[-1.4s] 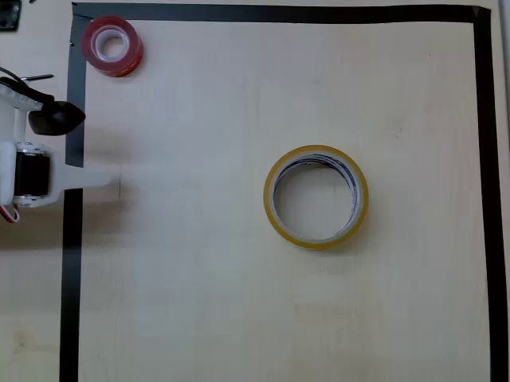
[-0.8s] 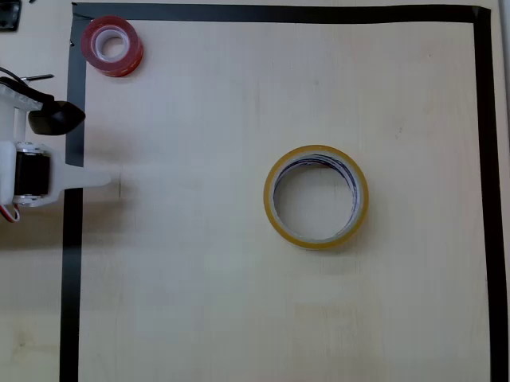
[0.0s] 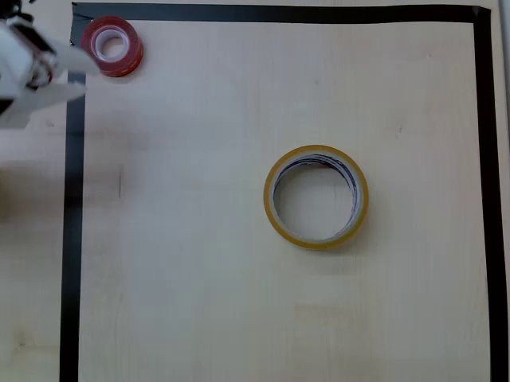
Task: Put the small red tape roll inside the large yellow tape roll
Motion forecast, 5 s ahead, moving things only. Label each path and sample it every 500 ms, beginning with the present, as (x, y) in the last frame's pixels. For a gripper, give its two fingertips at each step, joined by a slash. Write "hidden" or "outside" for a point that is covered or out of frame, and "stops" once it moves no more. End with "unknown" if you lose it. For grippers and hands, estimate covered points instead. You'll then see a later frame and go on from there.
small red tape roll: (112, 46) (112, 46) (112, 46) (110, 47) (101, 51) (126, 54) (272, 113) (324, 177) (319, 199) (318, 197) (319, 190)
gripper: (90, 87)/(96, 80) (99, 48)/(104, 39) (93, 55)/(101, 42) (89, 70)/(102, 53) (86, 80)/(95, 70) (109, 78)/(116, 73) (254, 127)/(262, 124) (307, 184)/(315, 183) (300, 200)/(310, 200) (292, 200)/(308, 200) (189, 139)/(199, 136)

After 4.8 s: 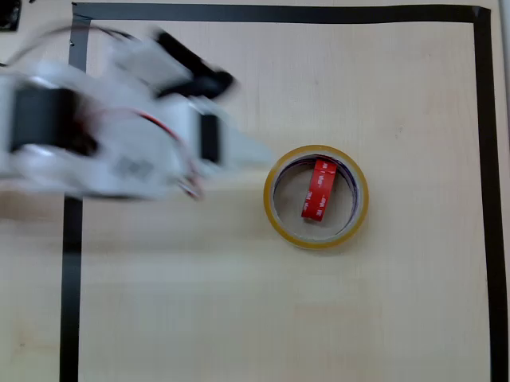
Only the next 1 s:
gripper: (251, 167)/(267, 166) (123, 154)/(123, 154) (94, 202)/(95, 202)

